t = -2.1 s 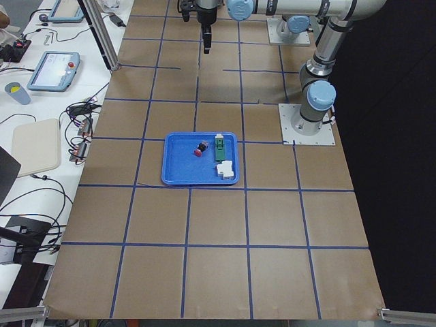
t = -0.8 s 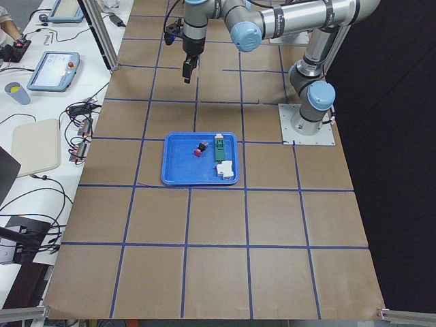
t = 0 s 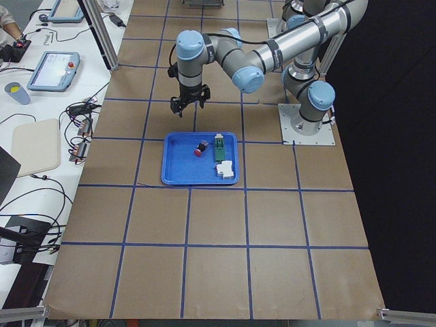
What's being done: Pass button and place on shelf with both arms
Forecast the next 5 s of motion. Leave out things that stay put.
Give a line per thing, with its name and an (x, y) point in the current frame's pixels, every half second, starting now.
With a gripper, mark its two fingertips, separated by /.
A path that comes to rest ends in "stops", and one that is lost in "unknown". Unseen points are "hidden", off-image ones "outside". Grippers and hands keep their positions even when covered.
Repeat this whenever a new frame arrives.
red and black push button: (201, 149) (201, 149) (201, 149) (201, 149) (200, 149) (199, 150) (198, 151) (196, 148) (195, 146) (195, 132) (196, 108)
robot's left gripper: (182, 120)/(202, 113) (183, 135)/(203, 136) (186, 144)/(203, 151) (192, 149)/(207, 156) (193, 150)/(208, 156) (194, 151)/(207, 157) (195, 154)/(202, 157) (191, 151)/(199, 154) (191, 147)/(198, 150) (192, 141)/(199, 143) (191, 117)/(199, 118)

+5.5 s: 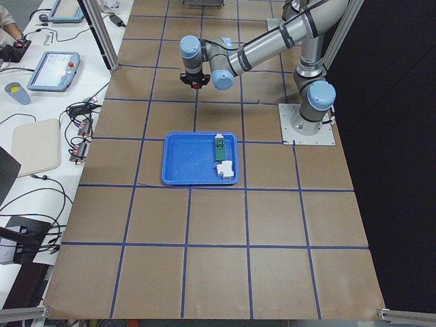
robot's left gripper: (194, 88)/(201, 88) (196, 60)/(203, 60) (198, 38)/(205, 39) (200, 27)/(207, 28) (199, 21)/(207, 22) (200, 20)/(207, 20) (199, 19)/(207, 20) (198, 17)/(206, 18) (198, 16)/(205, 16) (198, 13)/(206, 13) (199, 12)/(206, 12)

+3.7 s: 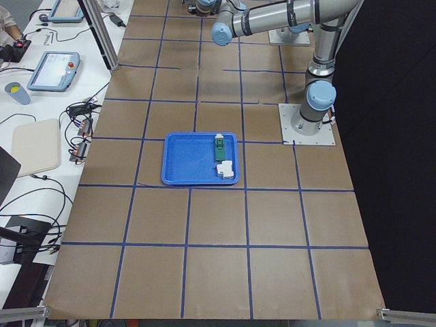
robot's left gripper: (198, 17)/(205, 17) (198, 15)/(206, 15) (199, 12)/(206, 13) (199, 11)/(207, 11) (200, 10)/(208, 10) (199, 5)/(207, 6) (199, 4)/(207, 4) (201, 2)/(209, 3) (201, 1)/(209, 2) outside/(211, 0) outside

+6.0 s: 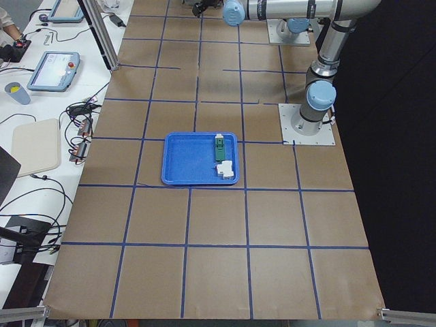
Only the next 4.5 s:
robot's left gripper: (198, 18)/(213, 9) (193, 50)/(202, 37) (195, 59)/(200, 45) (202, 61)/(204, 48) stops

